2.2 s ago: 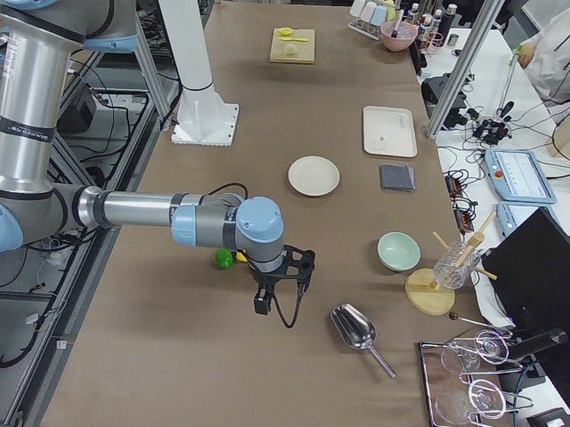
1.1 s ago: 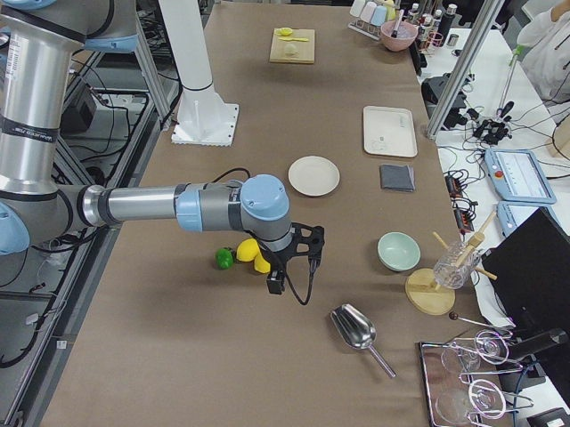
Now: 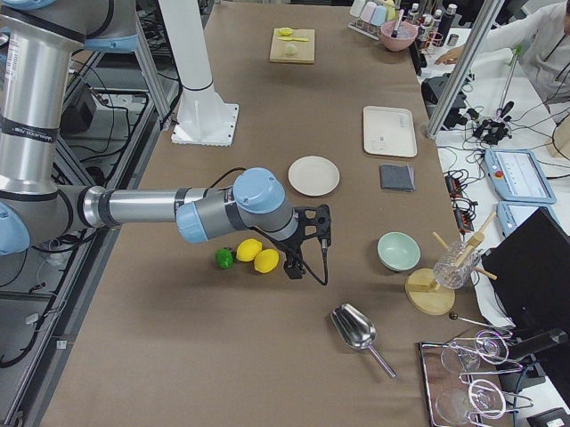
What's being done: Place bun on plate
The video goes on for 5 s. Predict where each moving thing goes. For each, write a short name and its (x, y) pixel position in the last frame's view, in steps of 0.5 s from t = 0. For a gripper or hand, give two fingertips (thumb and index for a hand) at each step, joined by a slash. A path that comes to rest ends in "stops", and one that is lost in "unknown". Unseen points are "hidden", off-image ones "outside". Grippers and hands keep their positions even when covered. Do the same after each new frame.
round cream plate: (313, 176) (313, 176) (313, 176) (313, 176) (313, 176) (313, 174) (311, 154) (308, 133) (305, 114) stops
human hand on the left: (444, 62)/(435, 62) (479, 52)/(476, 49) (513, 41)/(517, 36) (540, 34)/(548, 28) (543, 40)/(551, 35) (547, 45)/(555, 41) (549, 44)/(557, 40) (551, 44)/(560, 38) stops
human hand on the right: (566, 21)/(567, 12) (558, 33)/(557, 28) (551, 45)/(546, 44) (546, 53)/(539, 55) (548, 51)/(541, 53) (550, 49)/(543, 51) (552, 47)/(546, 49) (555, 46)/(549, 48) stops
robot's left gripper: outside/(329, 1) (326, 9)/(323, 15) (325, 13)/(322, 18) (325, 12)/(322, 18) (325, 12)/(322, 17) (325, 12)/(322, 17) (324, 12)/(320, 17) (323, 12)/(320, 17) (323, 12)/(320, 17) (322, 12)/(319, 18) (316, 21)/(314, 28)
robot's right gripper: (302, 239)/(302, 271) (305, 228)/(302, 257) (308, 206)/(305, 231) (313, 194)/(312, 215) (312, 190)/(311, 206) (308, 190)/(307, 201) (307, 181)/(307, 182) (305, 152)/(305, 153) (298, 129)/(298, 130) (300, 121)/(296, 132) (312, 120)/(307, 137)

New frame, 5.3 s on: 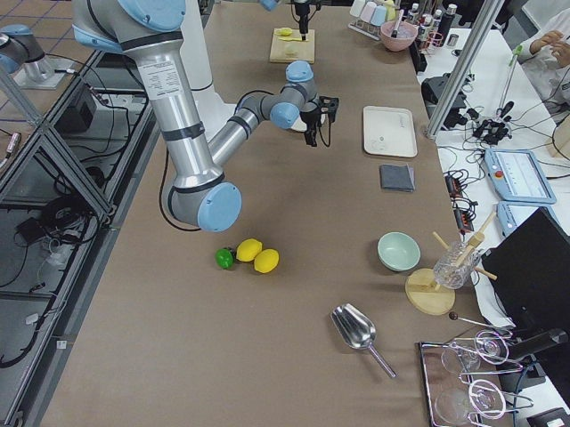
small pale bun: (290, 50) (290, 50) (290, 50) (290, 50) (299, 60) (307, 79) (305, 95) (302, 111) (300, 117) stops
robot's left gripper: (306, 33)/(304, 40) (296, 41)/(293, 49) (293, 46)/(290, 52) (292, 51)/(292, 52) (299, 60)/(299, 61) (309, 79)/(309, 80) (307, 102)/(307, 104) (302, 113)/(302, 116) (302, 109)/(302, 116) (311, 81)/(312, 90) (325, 43)/(323, 54)
robot's right gripper: (319, 129)/(315, 147) (326, 142)/(324, 161) (328, 145)/(325, 165) (328, 148)/(326, 167) (330, 167)/(330, 189) (318, 210)/(318, 236) (293, 247)/(292, 277) (288, 255)/(286, 286) (286, 257)/(284, 287) (284, 260)/(282, 290) (283, 262)/(280, 292)

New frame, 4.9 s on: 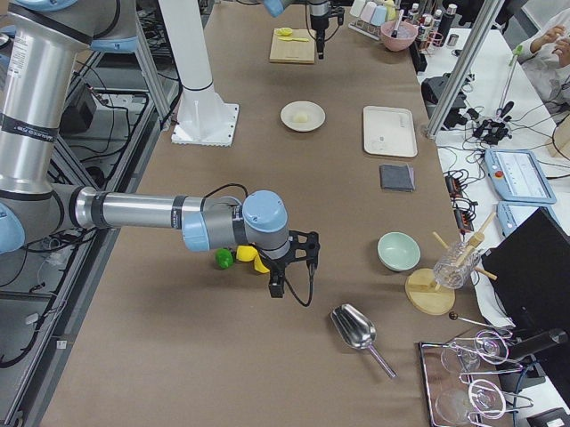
human hand on the left: (556, 37)/(564, 32) (555, 38)/(563, 33) (531, 42)/(536, 37) (494, 47)/(493, 43) (457, 53)/(450, 49) (467, 49)/(460, 47) (482, 44)/(476, 44) (498, 44)/(491, 46) (514, 52)/(507, 55) (522, 55)/(515, 59) (523, 56)/(515, 59)
human hand on the right: (561, 42)/(555, 44) (560, 42)/(554, 44) (556, 45)/(550, 48) (549, 50)/(543, 54) (542, 55)/(536, 59) (540, 55)/(533, 61) (538, 56)/(531, 62) (534, 58)/(527, 64) (528, 61)/(522, 67) (525, 64)/(519, 69) (525, 65)/(519, 70)
robot's left gripper: (322, 48)/(321, 60) (337, 10)/(332, 22) outside outside stops
robot's right gripper: (283, 261)/(281, 292) (282, 264)/(279, 295) (281, 266)/(278, 297) (281, 268)/(277, 298) (281, 268)/(277, 298) (281, 267)/(278, 298) (283, 266)/(279, 297) (283, 266)/(281, 296) (283, 266)/(281, 297) (281, 269)/(278, 300) (279, 274)/(275, 305)

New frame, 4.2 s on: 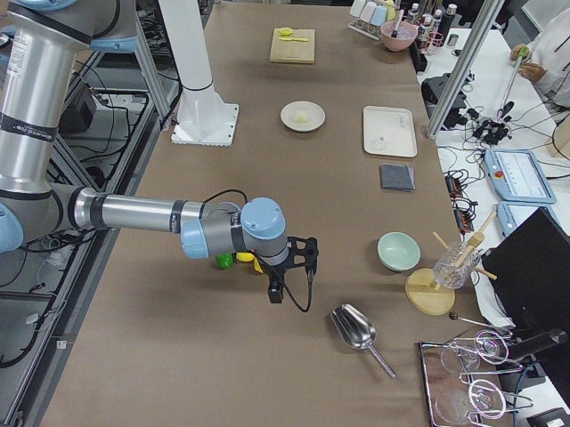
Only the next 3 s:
robot's right gripper: (282, 267)/(280, 298) (279, 273)/(276, 304) (278, 275)/(274, 306) stops

